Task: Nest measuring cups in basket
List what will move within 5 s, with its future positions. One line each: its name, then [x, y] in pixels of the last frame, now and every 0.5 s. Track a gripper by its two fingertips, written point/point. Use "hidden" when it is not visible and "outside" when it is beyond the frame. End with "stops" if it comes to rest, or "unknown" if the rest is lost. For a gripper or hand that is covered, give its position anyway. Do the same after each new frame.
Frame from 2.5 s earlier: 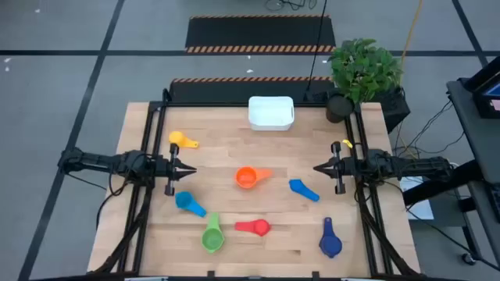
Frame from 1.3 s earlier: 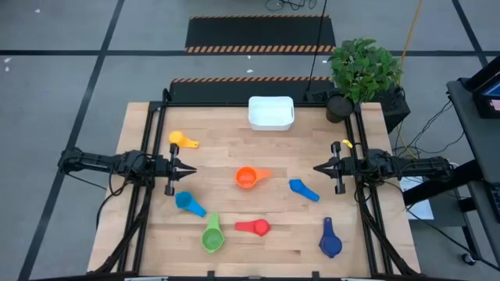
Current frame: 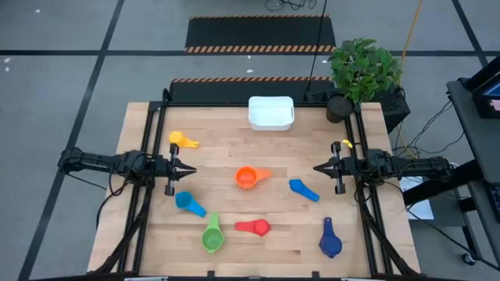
robot's left gripper: [197, 170]/[197, 172] [197, 170]/[197, 172] [197, 170]/[197, 172] [197, 169]/[197, 171] [197, 170]/[197, 171] [202, 176]/[201, 178] [222, 182]/[222, 184] [227, 185]/[229, 190] [218, 203]/[220, 207] [207, 198]/[208, 203] [210, 208]/[210, 213]
robot's right gripper: [313, 170]/[313, 170] [313, 170]/[313, 170] [313, 170]/[313, 170] [313, 170]/[313, 170] [316, 167]/[316, 167] [313, 169]/[313, 169] [306, 179]/[306, 179] [296, 178]/[296, 178] [290, 172]/[290, 172] stops

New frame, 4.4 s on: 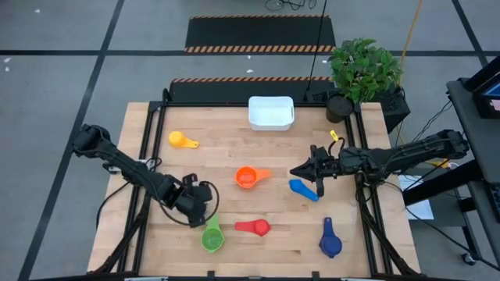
green measuring cup: [212, 235] [212, 235] [215, 235] [217, 234] [217, 234] [216, 233] [216, 232] [213, 226] [214, 227] [218, 253] [222, 260]
robot's left gripper: [206, 198]/[207, 203] [207, 207]/[207, 212] [231, 208]/[230, 213] [222, 224]/[220, 230] [201, 250]/[199, 255] [204, 241]/[200, 251] [206, 235]/[201, 241] [204, 236]/[204, 237] [213, 238]/[212, 238] [205, 269]/[205, 269] [214, 271]/[214, 271]
robot's right gripper: [290, 173]/[290, 173] [291, 174]/[291, 174] [291, 173]/[291, 173] [291, 174]/[291, 174] [289, 171]/[289, 171] [287, 173]/[287, 173] [287, 173]/[287, 173] [287, 173]/[287, 173] [281, 176]/[281, 176] [255, 218]/[253, 209] [249, 238]/[248, 226]

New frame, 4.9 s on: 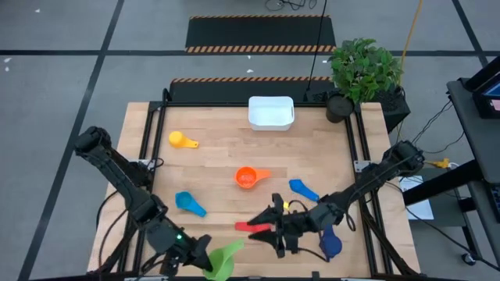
green measuring cup: [221, 261] [227, 256] [229, 255] [231, 252] [233, 247] [236, 235] [241, 199] [245, 175] stops
robot's left gripper: [212, 271]/[212, 272] [218, 266]/[217, 266] [218, 266]/[218, 266] [219, 264]/[218, 264] [229, 253]/[226, 256] [221, 209]/[221, 223] [203, 183]/[205, 196] stops
robot's right gripper: [249, 236]/[248, 224] [249, 241]/[248, 231] [249, 242]/[248, 237] [247, 240]/[246, 236] [246, 234]/[246, 234] [258, 226]/[258, 226] [256, 192]/[256, 192] [259, 172]/[259, 172] [262, 170]/[262, 170] stops

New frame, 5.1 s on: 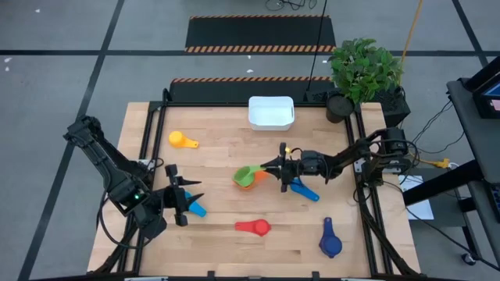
robot's right gripper: [260, 168]/[260, 166] [261, 170]/[261, 162] [265, 169]/[265, 160] [268, 157]/[271, 147] [259, 174]/[262, 160] [259, 179]/[261, 163] [260, 184]/[259, 171] [260, 180]/[259, 173] [259, 181]/[259, 172] [262, 178]/[262, 167] [272, 179]/[271, 166]

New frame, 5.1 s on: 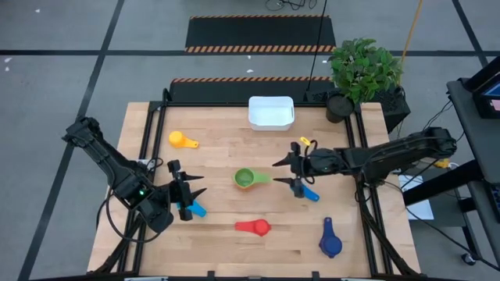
robot's left gripper: [204, 177]/[207, 187] [204, 177]/[207, 187] [205, 177]/[207, 187] [205, 176]/[207, 186] [206, 171]/[209, 181] [229, 204]/[230, 215] [245, 229]/[246, 241] [254, 234]/[253, 246] [259, 226]/[258, 238] [256, 220]/[255, 231] [258, 216]/[257, 227]
robot's right gripper: [273, 179]/[273, 166] [276, 176]/[277, 164] [281, 181]/[282, 170] [293, 192]/[295, 183] [295, 194]/[298, 185] [303, 208]/[307, 200] [314, 225]/[318, 217] [318, 229]/[322, 221] [324, 225]/[325, 215] [327, 223]/[325, 213] [328, 220]/[326, 214]

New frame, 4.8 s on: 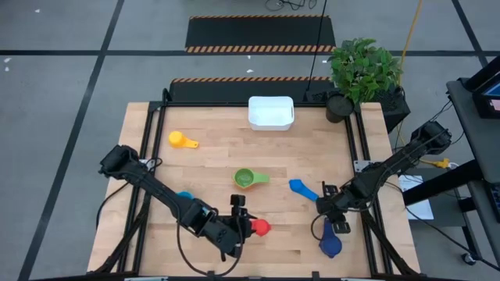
navy blue measuring cup: [330, 240] [330, 238] [334, 246] [323, 246] [300, 228] [290, 216] [284, 206] [279, 200] [277, 199] stops
robot's left gripper: [257, 218]/[256, 228] [258, 216]/[257, 227] [258, 216]/[257, 227] [258, 216]/[257, 226] [256, 205]/[257, 216] [250, 211]/[250, 223] [255, 197]/[259, 208] [255, 193]/[259, 205] [259, 194]/[262, 206] [261, 201]/[261, 202] [259, 202]/[259, 202]
robot's right gripper: [327, 221]/[325, 214] [328, 221]/[327, 215] [332, 225]/[332, 224] [322, 226]/[322, 226] [310, 210]/[310, 210] [301, 197]/[301, 197] [305, 184]/[305, 184] [298, 181]/[298, 181] [297, 182]/[297, 182] [297, 183]/[297, 183] [298, 186]/[298, 185]

